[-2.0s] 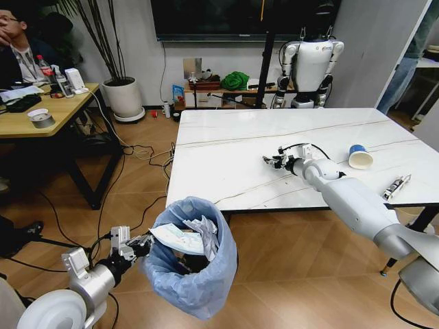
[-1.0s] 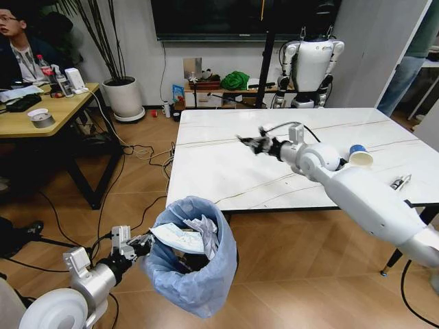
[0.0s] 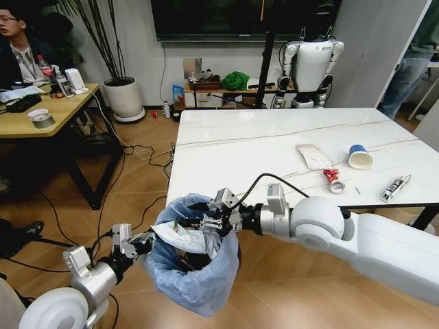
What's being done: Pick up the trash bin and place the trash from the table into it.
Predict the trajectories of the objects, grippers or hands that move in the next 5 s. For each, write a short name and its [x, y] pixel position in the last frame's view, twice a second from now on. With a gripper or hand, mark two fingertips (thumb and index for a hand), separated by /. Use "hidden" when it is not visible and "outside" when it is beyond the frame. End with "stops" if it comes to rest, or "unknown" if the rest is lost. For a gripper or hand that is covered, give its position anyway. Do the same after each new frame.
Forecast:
trash bin with blue bag: [192, 254] [191, 255] [191, 257] [190, 259] [191, 264] stops
crushed red soda can: [334, 181] [333, 181] [332, 180] [331, 180] [333, 181] [329, 181] [324, 181] [317, 181] [311, 181] [307, 181] [302, 181]
white plastic packet: [314, 157] [313, 156] [312, 156] [311, 156] [313, 157] [310, 157] [305, 157] [299, 157] [294, 157] [291, 157] [287, 157]
long black and white wrapper: [396, 188] hidden hidden hidden [394, 188] [391, 188] [386, 188] [379, 188] [374, 188] [369, 188] [365, 188]
human hand on the right: outside outside outside outside outside outside outside [412, 79]/[416, 83] [404, 93]/[408, 97] outside outside
robot's left gripper: [163, 225]/[163, 225] [163, 226]/[163, 226] [163, 227]/[163, 227] [158, 234]/[158, 234] [159, 237]/[159, 236] stops
robot's right gripper: [190, 211]/[186, 220] [224, 156]/[210, 171] [294, 130]/[273, 135] [336, 129]/[312, 132] [344, 157]/[321, 157] [344, 170]/[322, 170] [345, 171]/[322, 171] stops

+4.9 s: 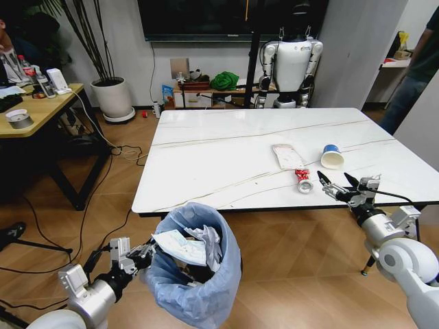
crushed red soda can: [303, 181] [300, 181] [296, 181] [291, 181] [289, 180] [289, 180] [289, 180] [289, 180] [289, 179] [288, 176] [287, 171]
white plastic packet: [288, 157] [284, 157] [281, 157] [277, 157] stops
long black and white wrapper: [366, 188] [362, 188] [358, 188] [353, 188] stops
human hand on the right: outside [394, 89]/[396, 94] [394, 85]/[396, 89] [392, 73]/[395, 77] [401, 53]/[402, 56] outside outside outside outside outside [385, 83]/[387, 87]
robot's right gripper: [344, 174]/[321, 173] [344, 175]/[322, 174] [345, 176]/[322, 175] [344, 176]/[322, 175] [342, 174]/[319, 176] [332, 174]/[309, 173] [307, 175]/[286, 175] [300, 180]/[280, 181] [297, 182]/[279, 183] [292, 182]/[282, 183] [293, 176]/[283, 176]

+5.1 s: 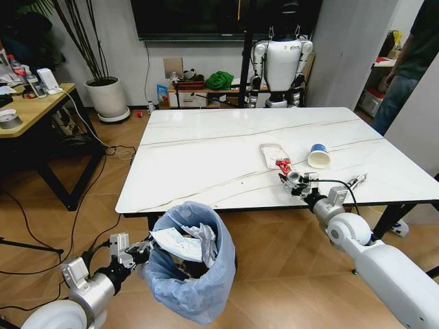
crushed red soda can: [287, 170] [270, 151] [206, 175] [190, 212] [193, 223] [207, 241] hidden hidden hidden hidden hidden
human hand on the right: [385, 83]/[387, 87] [381, 84]/[383, 90] [388, 83]/[390, 87] outside outside outside outside [372, 82]/[375, 88] [370, 79]/[372, 84] [385, 84]/[388, 90] [379, 87]/[382, 93]
robot's right gripper: [292, 175]/[282, 176] [272, 155]/[263, 159] [213, 181]/[206, 192] [197, 217]/[191, 234] [198, 217]/[192, 233] [203, 212]/[193, 243] [228, 156]/[210, 175] [273, 131]/[252, 138] [281, 139]/[260, 150] [281, 144]/[263, 157] [286, 146]/[270, 161]

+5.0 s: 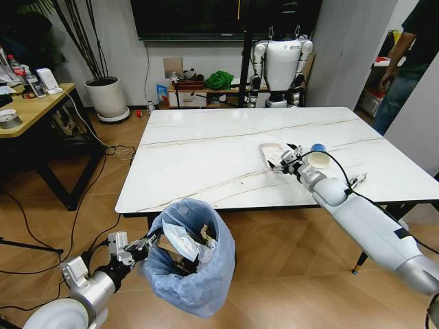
white plastic packet: [276, 156] [276, 156] [276, 156] [276, 156] [274, 156] [268, 146] [263, 139] [244, 151] [227, 179] [223, 206] [223, 194]
human hand on the right: [379, 87]/[382, 93] [379, 86]/[382, 92] [380, 86]/[383, 92] [379, 86]/[381, 92] [385, 86]/[388, 91] [380, 91]/[379, 95] [380, 92]/[378, 96] [386, 92]/[383, 99] [402, 88]/[399, 92] [412, 82]/[408, 84] outside
robot's right gripper: [286, 146]/[270, 161] [287, 145]/[272, 160] [288, 145]/[273, 160] [281, 152]/[274, 159] [278, 156]/[277, 156] [275, 147]/[275, 147] [274, 136]/[274, 136] [254, 148]/[254, 148] [241, 169]/[241, 169] [233, 204]/[233, 204] [234, 188]/[234, 188]

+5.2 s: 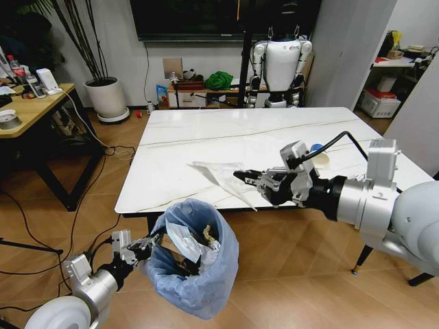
white plastic packet: [224, 180] [211, 202] [200, 220] [196, 218] [194, 218] [195, 225] [187, 242] [187, 244] [185, 244] stops
human hand on the right: outside outside [426, 11]/[423, 12] [412, 9]/[408, 11] [397, 6]/[393, 10] [385, 5]/[382, 7] [376, 3]/[372, 6] [370, 1]/[366, 3] [370, 1]/[367, 4] [371, 4]/[368, 6] [366, 5]/[363, 8]
robot's right gripper: [238, 173]/[238, 173] [224, 194]/[224, 194] [211, 216]/[211, 216] [205, 218]/[205, 218] [205, 209]/[205, 209] [207, 210]/[203, 213] [213, 205]/[197, 218] [265, 141]/[241, 147] [319, 114]/[295, 114] [339, 132]/[315, 132] [357, 167]/[333, 165]

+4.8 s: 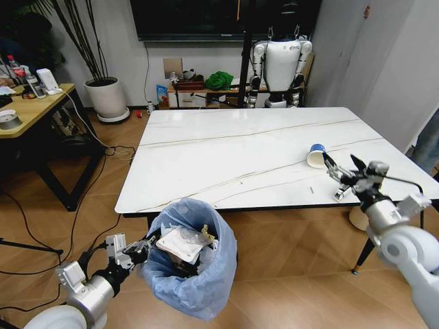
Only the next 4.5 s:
trash bin with blue bag: [190, 258] [190, 259] [191, 261] [192, 262] [193, 263] [194, 265] [192, 267] [191, 265] [190, 263] [189, 261]
long black and white wrapper: [350, 187] [341, 188] [323, 188] [304, 188] [284, 188] stops
human hand on the right: [370, 6]/[366, 9] [405, 48]/[397, 54] [424, 73]/[415, 80] [414, 67]/[406, 74] [404, 61]/[397, 68] [400, 62]/[394, 67] [399, 71]/[392, 75] [401, 102]/[396, 114] outside outside
robot's right gripper: [351, 158]/[327, 156] [361, 171]/[338, 168] [362, 172]/[338, 170] [354, 177]/[330, 176] [349, 172]/[324, 170] [322, 163]/[299, 158] [307, 175]/[284, 168] [295, 181]/[273, 176] [292, 185]/[269, 181] [289, 188]/[268, 185]

